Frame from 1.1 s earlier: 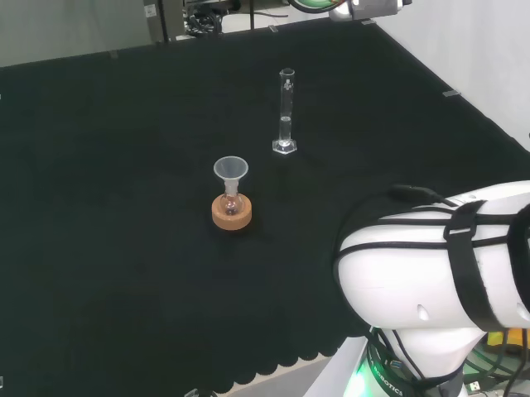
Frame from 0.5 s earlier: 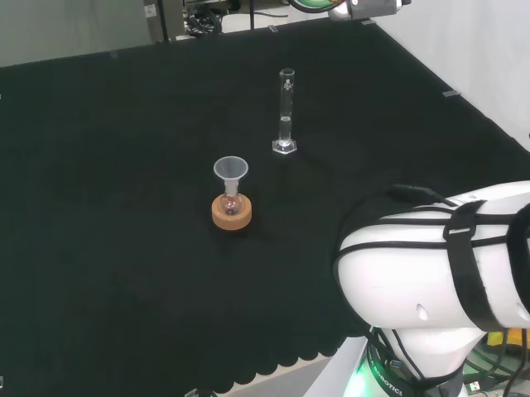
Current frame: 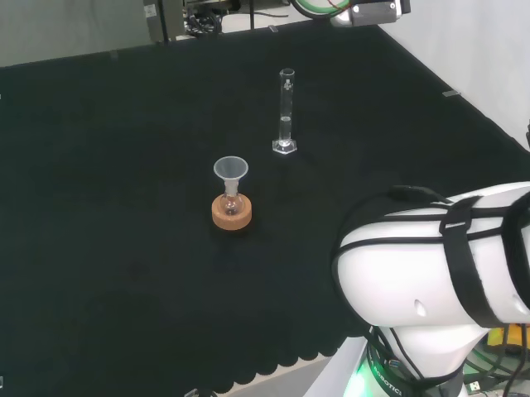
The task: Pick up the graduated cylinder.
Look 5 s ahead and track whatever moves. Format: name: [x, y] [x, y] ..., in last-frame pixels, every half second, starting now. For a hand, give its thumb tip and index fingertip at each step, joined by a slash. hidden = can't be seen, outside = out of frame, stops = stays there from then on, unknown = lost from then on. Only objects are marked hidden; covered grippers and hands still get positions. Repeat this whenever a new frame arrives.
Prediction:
white and black robot hand: outside outside [296, 19]/[318, 0] [306, 50]/[324, 17] [302, 47]/[316, 14] [302, 65]/[313, 31] [303, 85]/[311, 51] [300, 97]/[305, 64] [294, 107]/[296, 73] [285, 114]/[286, 79] [279, 116]/[277, 80]

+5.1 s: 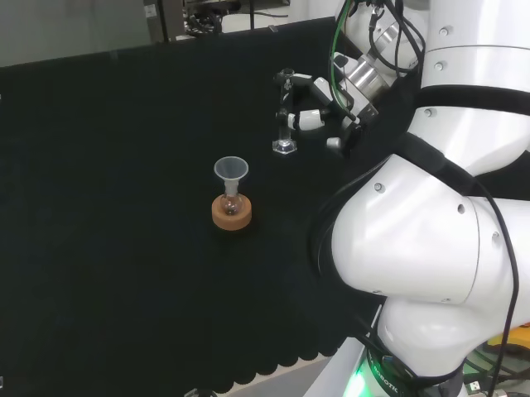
white and black robot hand: [278, 117]/[276, 80] [282, 121]/[278, 88] [275, 120]/[270, 91] [276, 121]/[272, 92] [278, 122]/[274, 92] [280, 122]/[276, 92] [279, 121]/[274, 94] [280, 120]/[274, 97] [278, 118]/[273, 102] [279, 116]/[277, 106] [277, 109]/[276, 98]

